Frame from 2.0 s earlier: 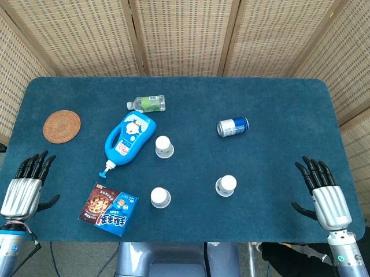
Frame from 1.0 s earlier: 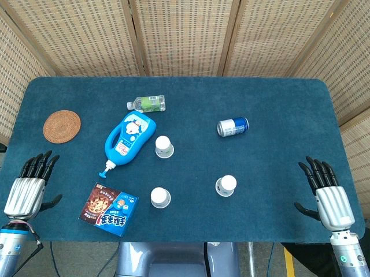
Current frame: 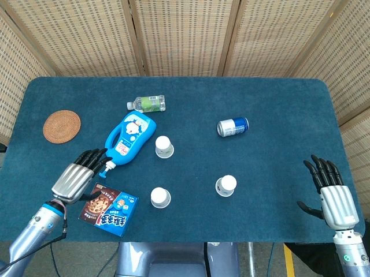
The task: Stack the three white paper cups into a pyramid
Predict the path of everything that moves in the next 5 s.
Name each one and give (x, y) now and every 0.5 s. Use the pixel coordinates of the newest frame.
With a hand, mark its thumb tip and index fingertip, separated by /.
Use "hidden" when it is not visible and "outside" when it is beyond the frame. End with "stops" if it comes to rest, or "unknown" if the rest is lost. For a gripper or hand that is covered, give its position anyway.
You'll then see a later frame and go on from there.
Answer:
white paper cup: (161, 197) (161, 197) (161, 197) (161, 196) (164, 192) (177, 172) (191, 158) (190, 151) (185, 148) (181, 147) (180, 147)
left robot hand: (101, 192)/(112, 158) (126, 197)/(142, 169) (141, 202)/(159, 176) (149, 205)/(168, 180) (153, 201)/(169, 178) (167, 181)/(181, 157) (183, 166)/(196, 142) (185, 159)/(194, 137) (181, 155)/(188, 133) (178, 153)/(187, 125) (175, 152)/(186, 119)
right robot hand: (298, 202)/(304, 161) (302, 201)/(311, 160) (304, 200)/(314, 159) (305, 200)/(316, 159) (305, 200)/(316, 159) (308, 200)/(321, 157) (313, 198)/(327, 156) (313, 198)/(327, 155) (312, 197)/(326, 155) (312, 197)/(326, 155) (310, 198)/(323, 156)

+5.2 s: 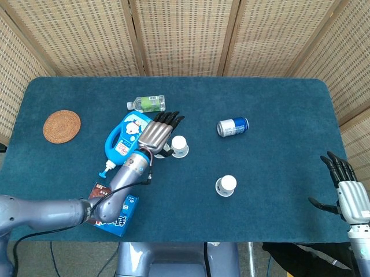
white paper cup: (226, 186) (226, 186) (226, 186) (226, 186) (226, 186) (226, 186) (227, 188) (225, 172) (206, 154) (186, 143) (175, 139)
left robot hand: (173, 151)/(184, 117) (113, 176)/(121, 138) (72, 203)/(74, 165) (62, 206)/(63, 169) (63, 207)/(64, 169) (64, 207)/(66, 170) (65, 207)/(68, 169) (64, 204)/(66, 167) (65, 203)/(66, 165) (63, 199)/(64, 162) (62, 197)/(63, 160)
right robot hand: (309, 199)/(321, 156) (305, 200)/(315, 158) (288, 200)/(292, 159) (247, 204)/(239, 171) (235, 203)/(224, 172) (231, 199)/(221, 170) (231, 196)/(227, 173) (230, 181)/(225, 157) (212, 163)/(205, 139) (192, 152)/(184, 128) (179, 147)/(171, 123)

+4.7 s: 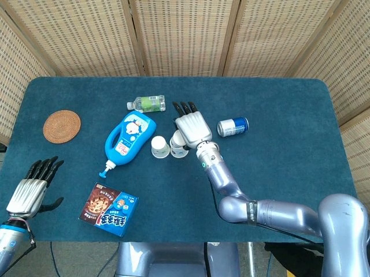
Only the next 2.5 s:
white paper cup: (180, 139) (172, 139) stops
right robot hand: (184, 148)/(176, 123) (176, 147)/(168, 123) (173, 147)/(164, 123) (179, 145)/(164, 112) (221, 147)/(210, 109) (265, 170)/(261, 130)

